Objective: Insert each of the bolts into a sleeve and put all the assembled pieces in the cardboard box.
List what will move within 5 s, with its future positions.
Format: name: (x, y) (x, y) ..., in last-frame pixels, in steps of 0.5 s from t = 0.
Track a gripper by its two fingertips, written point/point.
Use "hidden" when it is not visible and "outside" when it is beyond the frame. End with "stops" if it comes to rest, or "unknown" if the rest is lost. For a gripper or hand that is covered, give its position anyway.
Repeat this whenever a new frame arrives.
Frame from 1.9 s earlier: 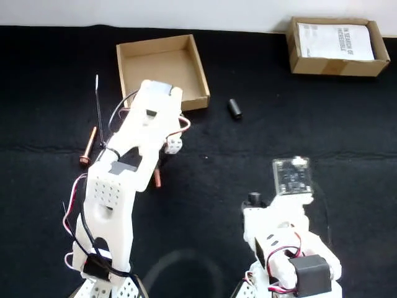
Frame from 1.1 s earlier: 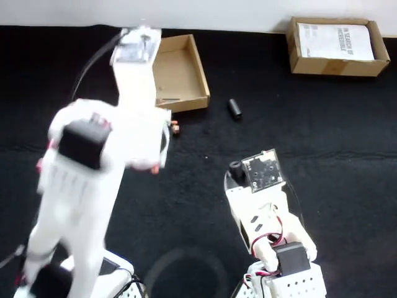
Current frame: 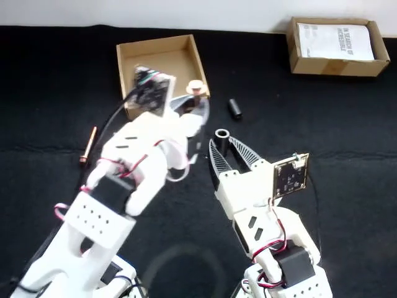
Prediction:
copper bolt: (197, 107) (215, 99) (216, 102) (224, 120) (223, 143) (224, 126) (226, 99) (227, 72) (207, 68) (183, 68) hidden
black sleeve: (221, 142) (221, 143) (221, 144) (223, 144) (223, 146) (224, 125) (225, 98) (226, 71) hidden hidden hidden
left gripper: (192, 96)/(205, 99) (210, 89)/(223, 93) (210, 93)/(223, 97) (219, 111)/(233, 117) (215, 130)/(236, 144) (177, 142)/(195, 155) (131, 153)/(143, 161) (84, 164)/(92, 167) (45, 171)/(52, 172) (9, 176)/(16, 176) (25, 195)/(34, 192)
right gripper: (212, 141)/(230, 138) (212, 142)/(229, 139) (212, 143)/(229, 140) (213, 144)/(231, 141) (214, 144)/(231, 141) (214, 123)/(232, 120) (214, 96)/(233, 94) (215, 70)/(234, 68) (196, 67)/(210, 62) (173, 71)/(180, 61) (165, 85)/(172, 75)

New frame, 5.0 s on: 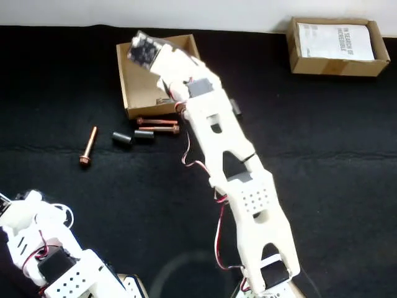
left gripper: (25, 195)/(34, 192) (29, 204)/(35, 201) (29, 203)/(36, 201) (30, 203)/(37, 201) (30, 203)/(37, 201) (30, 203)/(37, 201) (30, 203)/(37, 201) (29, 203)/(36, 201) (29, 204)/(36, 201) (33, 204)/(40, 201) (36, 204)/(43, 201)
right gripper: (165, 85)/(172, 75) (166, 97)/(170, 86) (162, 90)/(173, 75) (179, 80)/(192, 70) (209, 82)/(225, 78) (226, 99)/(244, 96) (225, 110)/(243, 105) (228, 110)/(242, 106) (232, 105)/(244, 101) (240, 80)/(260, 75) (249, 55)/(276, 48)

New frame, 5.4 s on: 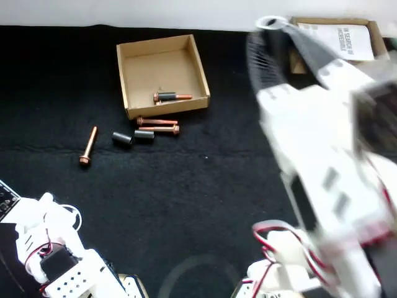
black sleeve: (275, 41) (350, 138) (330, 158) (331, 156) (363, 154) (369, 153) (383, 150) (392, 158) (393, 159) (393, 160) (380, 149)
left gripper: (39, 204)/(46, 201) (50, 206)/(57, 204) (66, 204)/(73, 203) (72, 201)/(80, 199) (73, 196)/(81, 195) (93, 182)/(103, 183) (125, 160)/(135, 168) (147, 129)/(148, 145) (152, 127)/(153, 141) (158, 125)/(157, 138) (162, 126)/(161, 133)
right gripper: (256, 35)/(289, 27) (329, 128)/(371, 130) (315, 147)/(346, 151) (321, 146)/(343, 153) (355, 144)/(374, 155) (363, 143)/(381, 155) (377, 140)/(395, 154) (388, 147)/(396, 162) (389, 147)/(396, 163) (390, 148)/(396, 163) (373, 139)/(393, 151)

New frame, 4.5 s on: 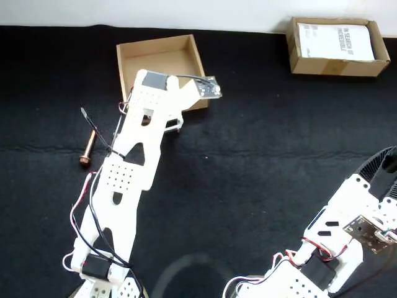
copper bolt: hidden hidden hidden hidden (78, 109) (122, 106) (184, 108) (205, 107) (215, 105) (225, 103) (225, 106)
black sleeve: (393, 160) (380, 149) (321, 136) (268, 131) (257, 132) (233, 137) (227, 139) stops
left gripper: (158, 125)/(157, 138) (162, 126)/(161, 133) (174, 86)/(179, 92) (138, 60)/(150, 67) (86, 76)/(106, 85) (115, 81)/(134, 87) (172, 89)/(189, 90) (193, 89)/(209, 90) (203, 86)/(219, 89) (213, 84)/(230, 87) (214, 86)/(230, 90)
right gripper: (390, 148)/(396, 163) (373, 139)/(393, 151) (311, 129)/(332, 133) (257, 126)/(278, 125) (247, 127)/(266, 125) (224, 133)/(242, 129) (217, 135)/(235, 130) stops

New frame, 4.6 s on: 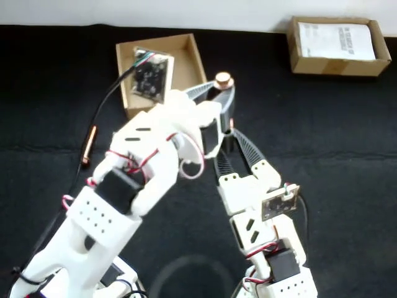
copper bolt: (227, 102) (225, 106) (222, 110) (220, 114) (226, 113) (222, 99) (220, 95) (221, 96) (226, 104) (227, 115) (227, 131)
left gripper: (215, 83)/(232, 87) (213, 87)/(230, 91) (212, 91)/(228, 96) (210, 95)/(226, 100) (216, 94)/(233, 100) (211, 79)/(227, 84) (209, 76)/(225, 80) (209, 77)/(226, 81) (215, 86)/(232, 90) (216, 97)/(232, 102) (216, 115)/(233, 120)

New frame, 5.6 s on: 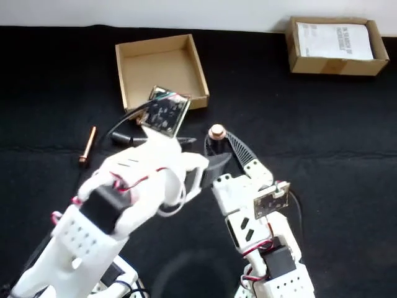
copper bolt: (219, 143) (228, 140) (220, 99) (210, 62) (195, 47) hidden (174, 75) (184, 70) (187, 70) (182, 73) (177, 75)
black sleeve: (218, 143) (226, 139) (219, 97) (209, 59) (193, 43) hidden (171, 72) (181, 66) (184, 65) (179, 69) (174, 71)
left gripper: (196, 140)/(231, 155) (165, 176)/(171, 178) (123, 171)/(129, 171) (86, 168)/(92, 167) (69, 178)/(76, 177) (54, 193)/(62, 190) (54, 194)/(61, 191) stops
right gripper: (207, 137)/(226, 132) (216, 134)/(236, 130) (208, 93)/(228, 89) (198, 57)/(217, 53) (180, 47)/(198, 41) (169, 71)/(181, 60) (162, 87)/(174, 72) (154, 98)/(169, 79) (140, 119)/(155, 103) (137, 138)/(149, 122) (140, 148)/(147, 130)

